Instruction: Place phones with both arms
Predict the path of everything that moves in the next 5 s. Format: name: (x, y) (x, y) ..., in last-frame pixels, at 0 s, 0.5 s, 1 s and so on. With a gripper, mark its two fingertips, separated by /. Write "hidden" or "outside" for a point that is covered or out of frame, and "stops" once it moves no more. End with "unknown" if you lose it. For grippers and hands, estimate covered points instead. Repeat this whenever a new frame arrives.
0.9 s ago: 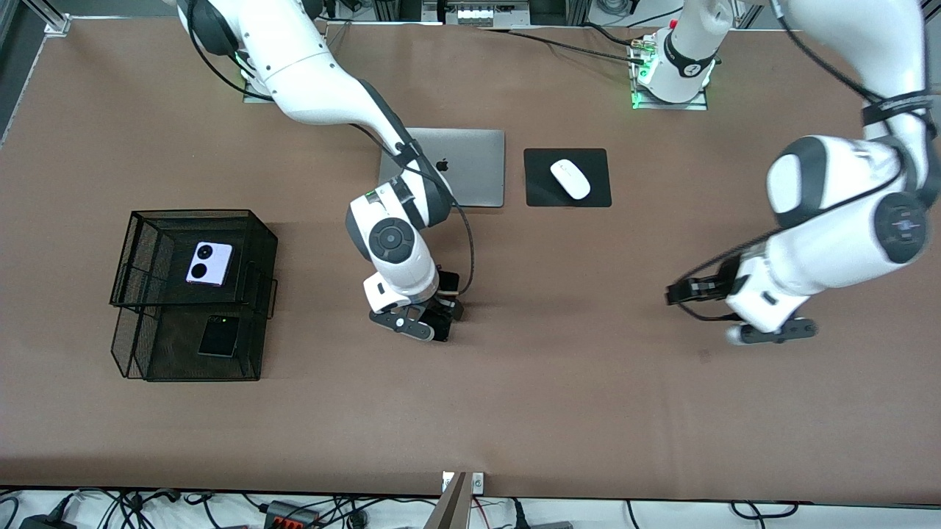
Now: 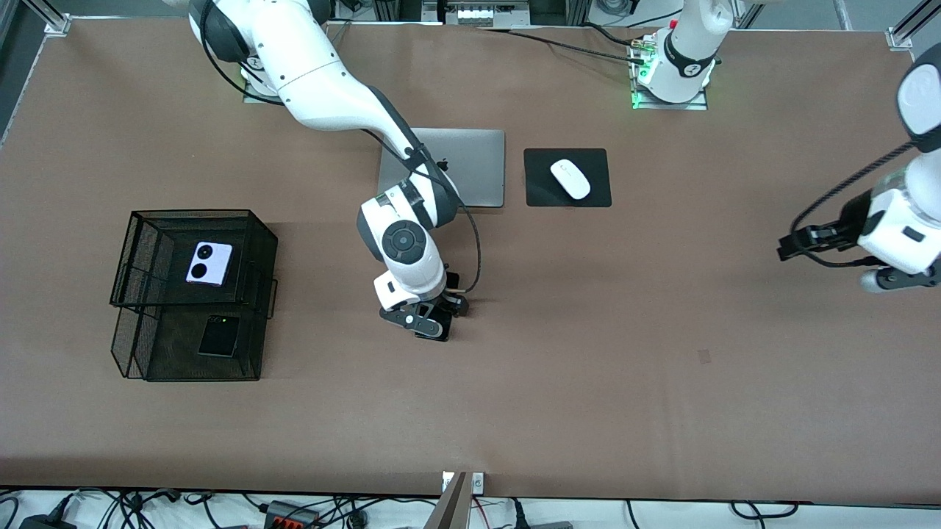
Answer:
black phone: (438, 306) (438, 306) (439, 306) (409, 308) (314, 292) (208, 260) (166, 249) (155, 247) (154, 255) (163, 264) (163, 264)
robot's left gripper: (781, 256)/(833, 247) (772, 254)/(825, 245) (782, 255)/(834, 246) (780, 247)/(834, 236) (789, 243)/(842, 231) (776, 242)/(828, 230) (773, 229)/(825, 218) (775, 228)/(826, 216) (778, 217)/(829, 205) (780, 208)/(832, 195) (784, 218)/(835, 205)
robot's right gripper: (419, 301)/(454, 313) (422, 299)/(457, 311) (426, 301)/(455, 310) (414, 302)/(446, 312) (286, 300)/(322, 305) (191, 272)/(228, 271) (141, 240)/(177, 242) (140, 243)/(174, 246) (139, 255)/(173, 259) (139, 262)/(179, 266) (95, 279)/(144, 282)

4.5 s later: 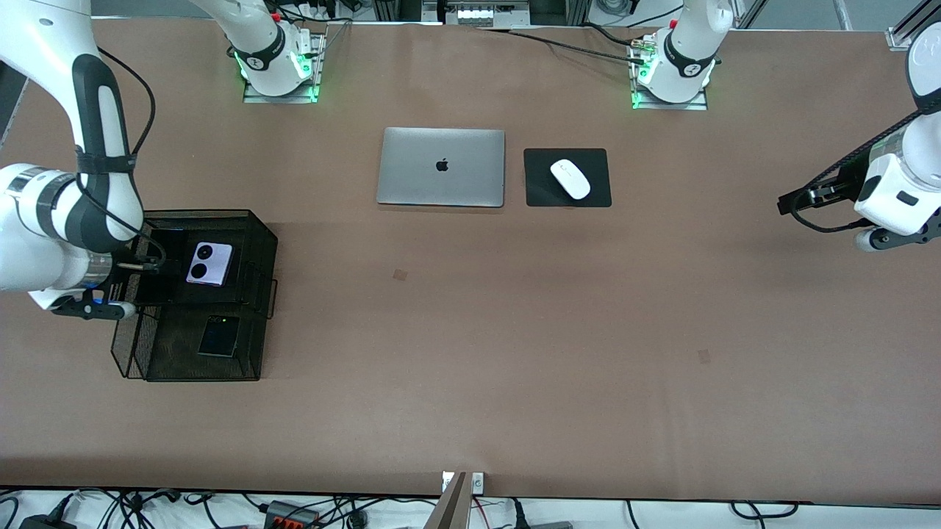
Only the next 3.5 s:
robot's right gripper: (137, 262)/(178, 266) (94, 280)/(143, 283) (82, 268)/(137, 267) (75, 260)/(130, 262) (47, 234)/(106, 237) (71, 214)/(127, 217) (74, 196)/(129, 197) (74, 196)/(130, 197)

